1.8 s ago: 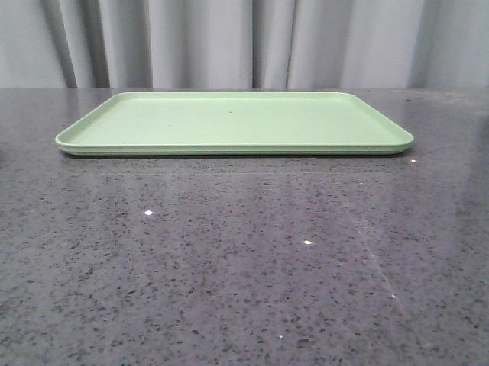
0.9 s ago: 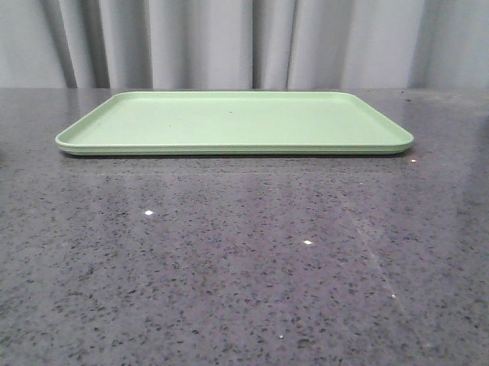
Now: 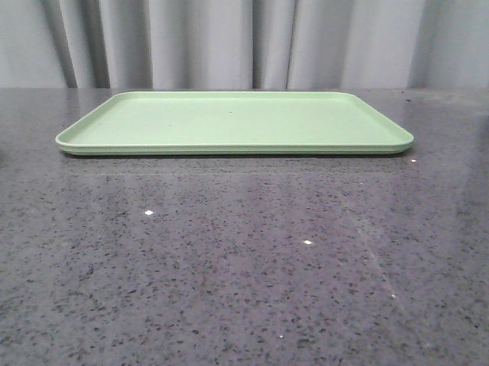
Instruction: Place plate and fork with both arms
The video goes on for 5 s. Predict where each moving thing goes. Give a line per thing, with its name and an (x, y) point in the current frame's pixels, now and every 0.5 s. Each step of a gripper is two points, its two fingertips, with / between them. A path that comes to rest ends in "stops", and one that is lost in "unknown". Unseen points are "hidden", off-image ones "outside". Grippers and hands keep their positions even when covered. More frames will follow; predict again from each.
pale pink plate: hidden hidden hidden hidden hidden hidden (0, 34) (18, 9) (115, 27) (209, 53) (213, 68)
yellow fork: hidden hidden hidden hidden hidden hidden (0, 30) (39, 5) (156, 21) (240, 49) (242, 64)
light blue spoon: hidden hidden hidden hidden hidden hidden hidden hidden (120, 23) (209, 51) (211, 66)
left gripper: outside outside outside outside outside outside outside outside (30, 34)/(25, 45) (135, 62)/(125, 68) (140, 76)/(131, 82)

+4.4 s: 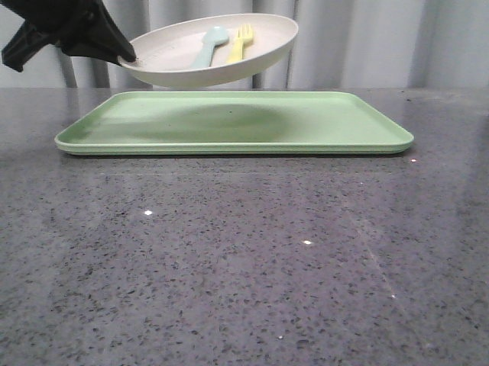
pale pink plate: (209, 50) (212, 65) (216, 80) (218, 102) (218, 109) (219, 114) stops
yellow fork: (240, 46) (242, 61) (243, 76) (244, 100) (245, 107) (245, 112) stops
light blue spoon: (209, 48) (211, 63) (213, 78) (215, 100) (216, 107) (217, 112) stops
left gripper: (134, 59)/(124, 66) (139, 73)/(130, 79) (144, 86)/(136, 93) (149, 107)/(140, 113) (150, 113)/(142, 119) (154, 110)/(140, 121) (158, 91)/(122, 116) (129, 43)/(89, 69) outside outside outside

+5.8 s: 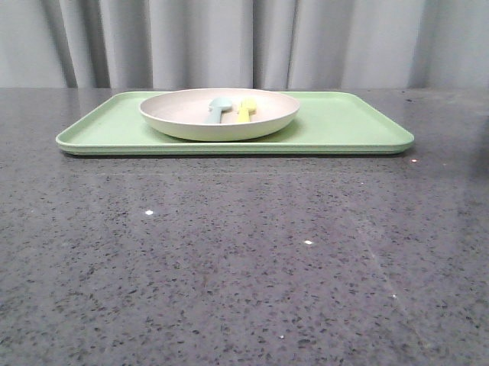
yellow fork: (245, 112) (245, 112) (245, 112) (245, 112) (245, 112) (245, 112) (245, 112) (249, 108) (262, 91) (294, 58) (342, 72)
right gripper: outside (236, 40)/(290, 41) (226, 71)/(276, 70) (224, 99)/(272, 95) (225, 113)/(272, 109) (223, 122)/(269, 118) (230, 124)/(259, 121) (239, 118)/(258, 115) (252, 99)/(271, 95) (284, 65)/(303, 61) (334, 79)/(352, 75)

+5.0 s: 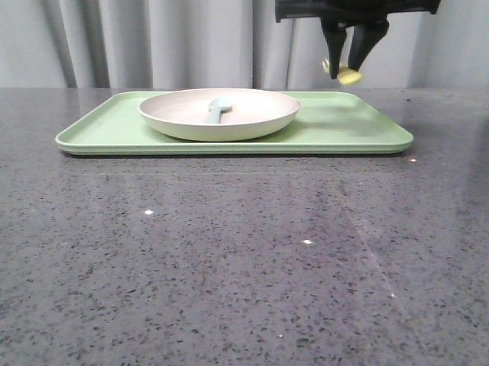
yellow fork: (342, 72) (342, 103) (341, 121) stops
right gripper: (334, 79)/(352, 75) (334, 109)/(352, 105) (333, 127)/(351, 122) (332, 127)/(350, 122) (331, 126)/(352, 122) (329, 126)/(354, 123) outside outside outside outside outside

